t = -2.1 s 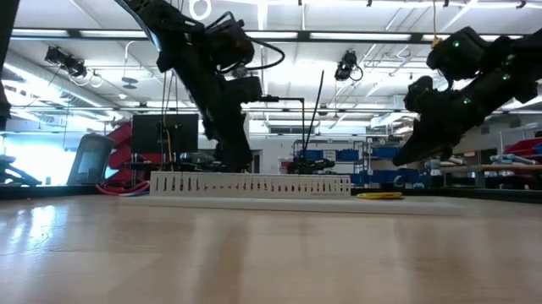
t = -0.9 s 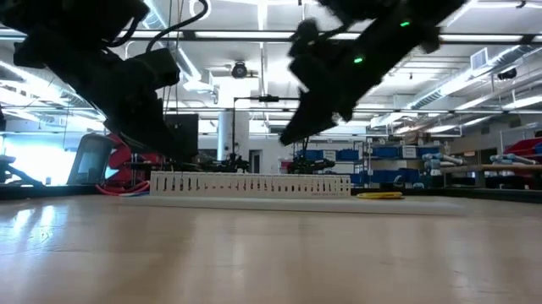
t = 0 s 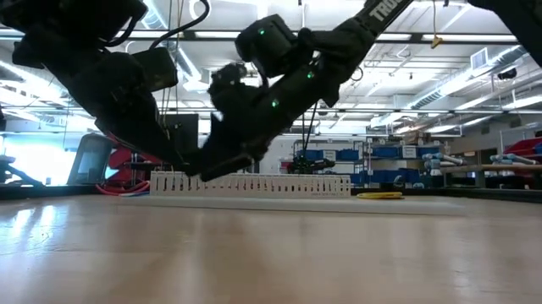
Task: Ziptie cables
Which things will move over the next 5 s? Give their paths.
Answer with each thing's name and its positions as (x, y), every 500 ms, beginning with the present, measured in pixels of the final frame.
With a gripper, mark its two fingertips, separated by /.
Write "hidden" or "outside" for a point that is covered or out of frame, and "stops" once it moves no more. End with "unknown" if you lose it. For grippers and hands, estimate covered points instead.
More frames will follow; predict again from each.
long white duct cover: (292, 204) (292, 204) (292, 204) (310, 196) (333, 187) (374, 182) (396, 172) (412, 160) (421, 153) stops
robot's left gripper: (179, 162)/(179, 162) (180, 161)/(180, 161) (181, 160)/(181, 160) (181, 160)/(181, 160) (184, 156)/(184, 156) (209, 142)/(209, 141) (233, 134)/(233, 133) (265, 130)/(266, 129) (273, 129)/(279, 127) (291, 150)/(300, 150) (305, 178)/(310, 178)
robot's right gripper: (191, 173)/(203, 178) (192, 202)/(209, 201) (210, 216)/(221, 212) (212, 216)/(222, 212) (240, 185)/(245, 182) (286, 187)/(287, 184) (325, 143)/(325, 142) (343, 131)/(342, 133) (351, 130)/(352, 133) (352, 131)/(353, 134) (357, 133)/(357, 136)

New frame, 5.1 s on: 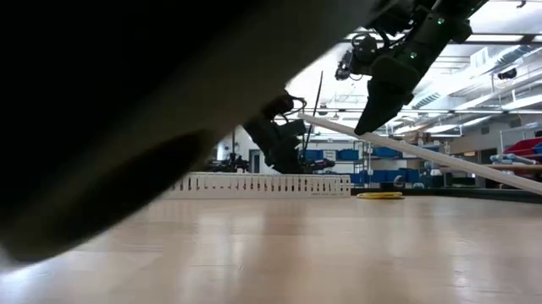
white slotted cable duct: (250, 186) (230, 186) (221, 186) (214, 186) (226, 187) (230, 187) (216, 186) (202, 185) (210, 186) (219, 186) (211, 186)
long white duct cover: (424, 153) (426, 155) (427, 157) (429, 160) (431, 161) (431, 161) (431, 161) (431, 161) (432, 162) (428, 161) (427, 160)
red cable: (191, 187) (186, 185) (185, 184) (185, 182) (196, 177) (196, 184) (189, 184) (181, 184) (186, 182) stops
blue cable: hidden (122, 193) (115, 193) (110, 193) (119, 193) (124, 193) (111, 193) (97, 194) (92, 193) (105, 192) (100, 192)
robot's left gripper: (302, 181)/(306, 182) (270, 191)/(270, 191) (246, 192)/(245, 192) (261, 178)/(256, 176) (278, 160)/(273, 155) (270, 169)/(268, 169) (245, 169)/(243, 173) (244, 148)/(242, 147) (261, 145)/(253, 140) (247, 161)/(243, 165) (216, 168)/(209, 175)
robot's right gripper: (356, 132)/(357, 135) (358, 134)/(360, 137) (358, 136)/(360, 140) (360, 138)/(361, 141) (363, 142)/(365, 144) (363, 141)/(364, 144) (363, 141)/(364, 144) (363, 142)/(365, 144) (364, 143)/(366, 145) (356, 136)/(357, 140) (353, 134)/(355, 138)

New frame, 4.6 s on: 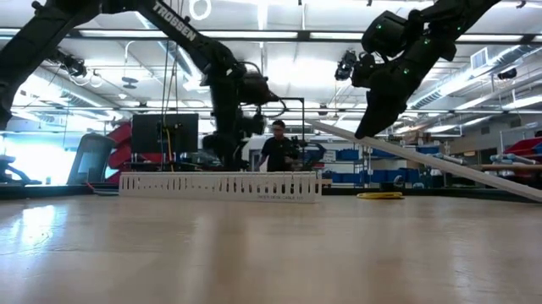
white slotted cable duct: (220, 187) (209, 186) (205, 186) (203, 186) (195, 185) (209, 186) (223, 186) stops
black zip tie: hidden hidden hidden (220, 162) (222, 156) hidden hidden (224, 146) (232, 140) (246, 129) (257, 120)
red cable: (192, 184) (187, 185) (185, 185) (184, 185) (180, 185) (191, 185) (200, 186) stops
blue cable: (108, 192) (98, 192) (94, 192) (92, 192) (84, 192) (81, 194) (85, 194) stops
robot's left gripper: (239, 169)/(234, 174) (212, 164)/(204, 171) (226, 167)/(220, 170) (203, 163)/(193, 165) (173, 163)/(160, 167) (211, 181)/(200, 181) (239, 173)/(227, 175) (234, 174)/(233, 174) (198, 165)/(197, 166) (251, 110)/(251, 110) (296, 90)/(295, 89)

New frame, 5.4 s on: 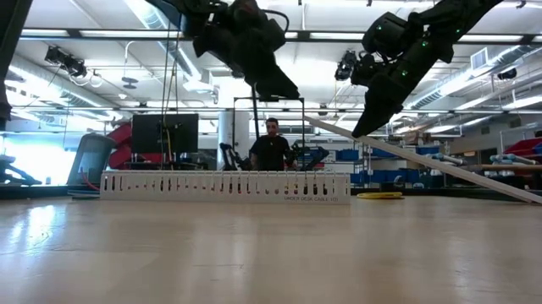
white slotted cable duct: (225, 187) (225, 187) (225, 187) (225, 187) (227, 187) (223, 187) (219, 187) (214, 187) (206, 187) stops
long white duct cover: (425, 160) (426, 160) (426, 160) (427, 160) (429, 161) (431, 159) (433, 156) (433, 159) (427, 180) (426, 188) (427, 187)
black zip tie: (257, 120) (257, 120) (257, 120) (256, 117) (254, 114) (236, 112) (218, 110) (203, 109) (201, 114) stops
red cable: (202, 186) (202, 186) (202, 186) (202, 186) (203, 186) (201, 186) (198, 186) (194, 186) (189, 186) stops
robot's left gripper: (298, 96)/(296, 90) (300, 102)/(299, 90) (316, 145)/(315, 137) (323, 163)/(323, 158) (327, 177)/(327, 172) (331, 178)/(332, 176) (314, 190)/(311, 189) (306, 190)/(303, 189) (296, 183)/(293, 182) stops
robot's right gripper: (353, 134)/(353, 137) (353, 134)/(353, 137) (353, 134)/(353, 137) (354, 135)/(354, 138) (354, 135)/(356, 139) (357, 137)/(359, 141) (369, 140)/(368, 146) (388, 146)/(382, 156) (385, 175)/(379, 181) (380, 170)/(375, 175) (389, 182)/(380, 185)

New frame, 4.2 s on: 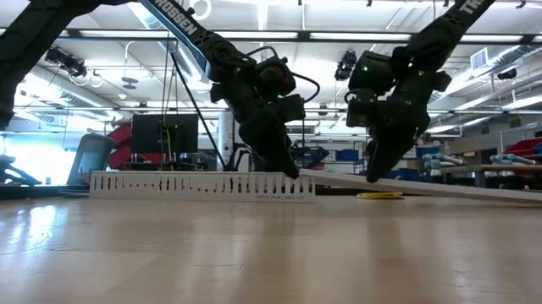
long white duct cover: (425, 188) (426, 187) (427, 187) (428, 186) (429, 187) (429, 187) (429, 184) (430, 174) (433, 162) (435, 151) (435, 151)
black zip tie: (201, 117) (200, 117) (199, 117) (198, 117) (200, 116) (202, 116) (202, 116) (199, 117) (194, 119) (188, 122) (187, 123)
robot's left gripper: (296, 183)/(293, 181) (294, 184)/(291, 182) (295, 183)/(292, 181) (295, 183)/(292, 181) (299, 182)/(297, 180) (299, 181)/(297, 180) (299, 181)/(297, 180) (300, 180)/(298, 179) (301, 180)/(301, 177) (309, 176)/(310, 171) (315, 180)/(317, 179)
robot's right gripper: (382, 187)/(376, 192) (381, 170)/(375, 172) (387, 182)/(378, 185) (374, 169)/(369, 172) (367, 138)/(363, 144) (374, 157)/(369, 160) (369, 182)/(367, 181) (373, 149)/(373, 149) (381, 132)/(381, 132) stops

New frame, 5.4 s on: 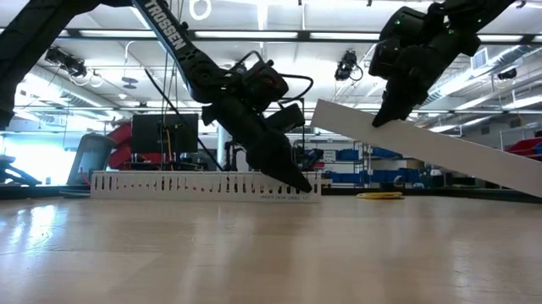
long white duct cover: (434, 150) (433, 154) (423, 143) (422, 155) (421, 167) (417, 175) (408, 178) (405, 184) stops
coiled yellow cable: (380, 196) (380, 196) (380, 196) (381, 196) (382, 195) (383, 195) (384, 195) (386, 195) (388, 195) stops
robot's left gripper: (310, 187)/(310, 189) (311, 185)/(310, 188) (306, 187)/(304, 191) (296, 190)/(294, 195) (298, 189)/(296, 194) stops
robot's right gripper: (381, 130)/(381, 131) (371, 129)/(370, 130) (356, 121)/(356, 122) (367, 150)/(367, 151) (356, 162)/(355, 163) (350, 168)/(350, 172) (349, 169)/(350, 177) (352, 171)/(355, 184) (347, 165)/(350, 181) (342, 142)/(342, 159) (366, 112)/(366, 119)

